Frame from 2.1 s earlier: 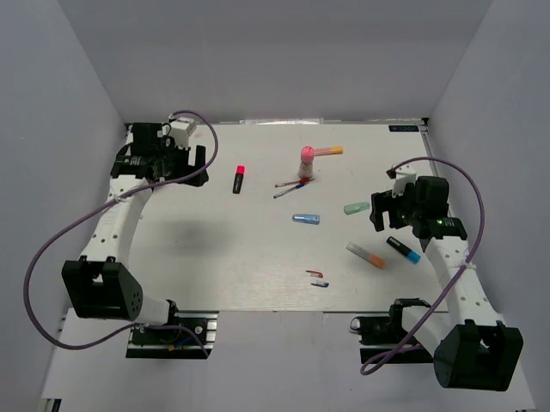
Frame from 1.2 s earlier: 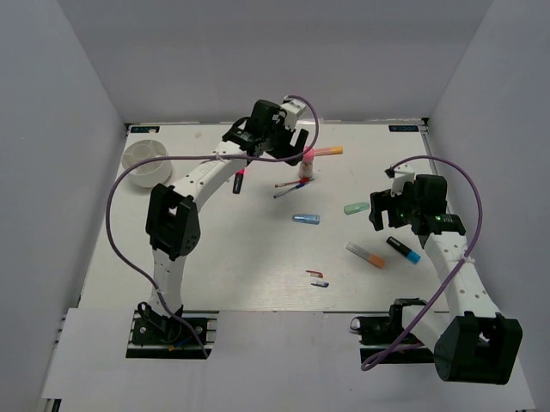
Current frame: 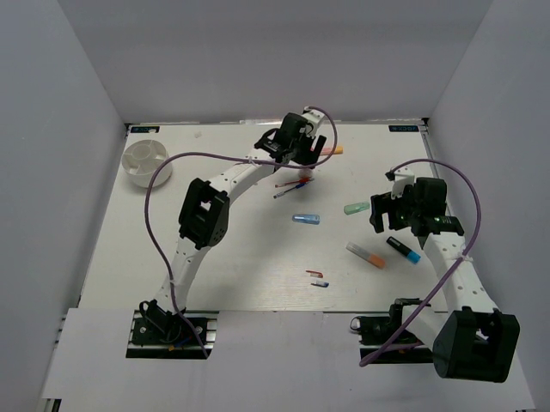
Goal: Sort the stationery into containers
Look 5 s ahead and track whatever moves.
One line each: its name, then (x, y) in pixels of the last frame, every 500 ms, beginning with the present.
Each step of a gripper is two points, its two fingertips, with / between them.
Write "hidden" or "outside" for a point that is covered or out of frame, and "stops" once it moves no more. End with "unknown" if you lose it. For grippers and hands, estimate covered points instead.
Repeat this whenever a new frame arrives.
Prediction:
pink-capped clear tube: (306, 163) (306, 163) (251, 136) (183, 128) (113, 133) (128, 138) (135, 144) (140, 151) (144, 156) (147, 160) (147, 160)
robot's left gripper: (296, 150)/(316, 160) (302, 154)/(313, 159) (283, 142)/(295, 147) (138, 111)/(154, 110) (101, 126)/(116, 124) (118, 130)/(132, 128) (124, 135)/(137, 133) (135, 149)/(147, 147) (115, 110)/(139, 110) (220, 155)/(233, 160) (230, 170)/(248, 175)
robot's right gripper: (372, 219)/(396, 212) (371, 221)/(395, 214) (369, 222)/(392, 214) (365, 206)/(383, 200) (357, 198)/(374, 193) (352, 200)/(368, 194) stops

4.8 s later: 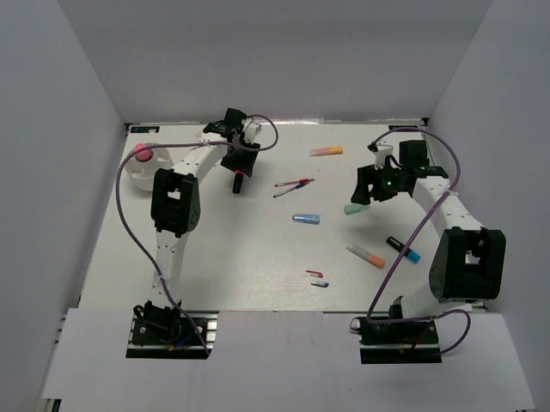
black highlighter with pink cap: (239, 179) (239, 179) (236, 176) (220, 154) (195, 130) (172, 141) (156, 150) (156, 154) (156, 154) (157, 159) (157, 165)
robot's left gripper: (235, 171)/(249, 175) (230, 167)/(246, 171) (236, 175)/(244, 177) (234, 174)/(240, 175) (188, 124)/(197, 126) (145, 131)/(153, 130) (141, 139)/(150, 138) (142, 148)/(150, 147) (140, 148)/(148, 147) (137, 152)/(156, 149) (145, 132)/(171, 134)
robot's right gripper: (353, 200)/(369, 195) (353, 201)/(370, 196) (353, 201)/(370, 196) (354, 202)/(370, 197) (353, 201)/(370, 196) (353, 201)/(369, 196) (352, 203)/(368, 198) (352, 203)/(368, 199) (353, 204)/(369, 199) (354, 211)/(371, 205) (366, 222)/(382, 213)

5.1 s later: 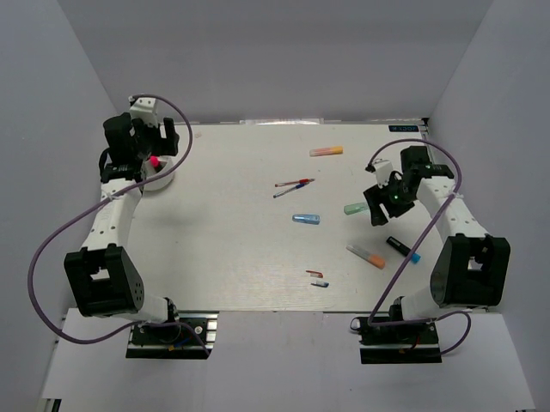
black highlighter with blue cap: (403, 250) (403, 250) (404, 250) (403, 251) (394, 199) (355, 206) (344, 217) (336, 228) (337, 232) stops
robot's left gripper: (151, 132)/(176, 136) (173, 148)/(194, 156) (174, 147)/(195, 154) (174, 146)/(194, 153) (200, 140)/(214, 155) (290, 204)/(285, 221) (314, 235)/(306, 248) (335, 241)/(326, 252) (342, 242)/(332, 251) (343, 241)/(339, 244) (341, 248)/(338, 250)
robot's right gripper: (373, 224)/(389, 214) (393, 248)/(410, 238) (394, 249)/(403, 243) (396, 246)/(401, 243) (387, 190)/(392, 187) (347, 201)/(352, 200) (331, 214)/(337, 216) (331, 224)/(336, 227) (331, 225)/(336, 228) (331, 226)/(337, 228) (323, 222)/(341, 230)

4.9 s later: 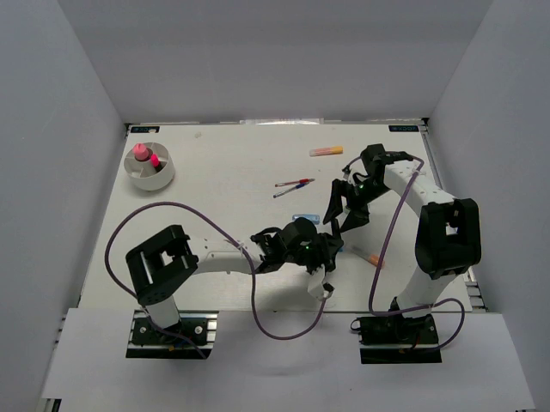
black highlighter with blue cap: (336, 235) (335, 234) (213, 149) (172, 150) (139, 154) (141, 155) (143, 157) (150, 171) (146, 174) hidden hidden
robot's left gripper: (343, 244)/(340, 246) (336, 235)/(334, 239) (223, 135)/(227, 137) (149, 147)/(153, 147) (133, 141)/(137, 142) (136, 144)/(140, 145) (138, 145)/(142, 145) (138, 148)/(150, 150) (147, 134)/(162, 141) (182, 152)/(196, 165) (191, 156)/(204, 170)
robot's right gripper: (324, 223)/(340, 230) (341, 203)/(360, 209) (354, 192)/(370, 197) (352, 194)/(368, 200) (351, 196)/(366, 203) (351, 198)/(365, 205) (350, 199)/(364, 205) (353, 213)/(366, 217) (373, 224)/(379, 222) (361, 249)/(373, 241) (351, 252)/(364, 240)

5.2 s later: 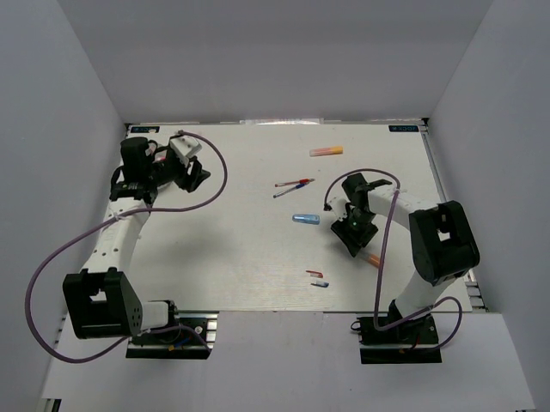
grey highlighter with orange cap: (365, 255) (347, 245) (332, 238) (326, 236) (327, 239) (324, 242) (322, 244) (285, 147) (182, 118) (160, 128) (151, 129)
robot's left gripper: (197, 158)/(210, 173) (243, 174)/(249, 193) (296, 241)/(291, 259) (323, 252)/(316, 265) (331, 248)/(324, 261) (333, 249)/(330, 254) (330, 253)/(327, 257) (289, 116)/(293, 121) (162, 94)/(167, 94) (159, 119)/(164, 119) (147, 118)/(152, 118)
robot's right gripper: (353, 255)/(363, 246) (350, 251)/(354, 248) (322, 238)/(326, 237) (319, 227)/(324, 228) (319, 232)/(325, 233) (314, 235)/(319, 235) (308, 220)/(328, 221) (349, 170)/(371, 170) (343, 188)/(361, 188) (343, 193)/(359, 193) (343, 196)/(358, 197)

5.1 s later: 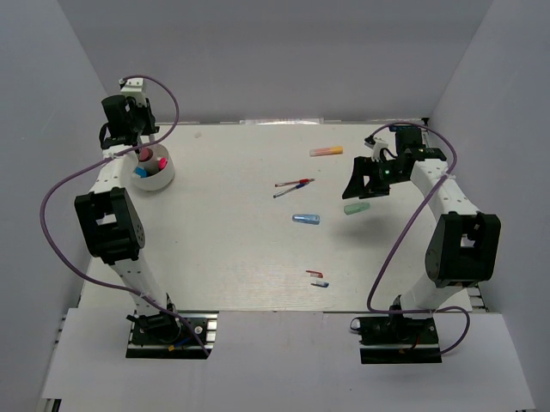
grey highlighter with orange cap: (150, 130) (154, 135) (157, 145) (158, 156) stops
peach highlighter with yellow-orange cap: (326, 151) (326, 151) (326, 151) (326, 151) (326, 151) (325, 152) (324, 154) (323, 157) (322, 158) (322, 159) (322, 164)
robot's left gripper: (147, 118)/(152, 118) (149, 121)/(155, 122) (147, 123)/(165, 123) (166, 105)/(183, 110) (174, 111)/(190, 118) (178, 118)/(194, 121) (179, 118)/(195, 120) (179, 118)/(195, 120) (179, 118)/(195, 120) (179, 118)/(195, 121) (193, 120)/(209, 131)
robot's right gripper: (343, 196)/(359, 197) (346, 196)/(362, 195) (349, 192)/(365, 191) (349, 141)/(366, 132) (336, 134)/(350, 132) (330, 146)/(339, 146) (326, 153)/(332, 154) (321, 158)/(335, 156) (321, 162)/(333, 157) (318, 159)/(322, 156) (318, 163)/(322, 161)

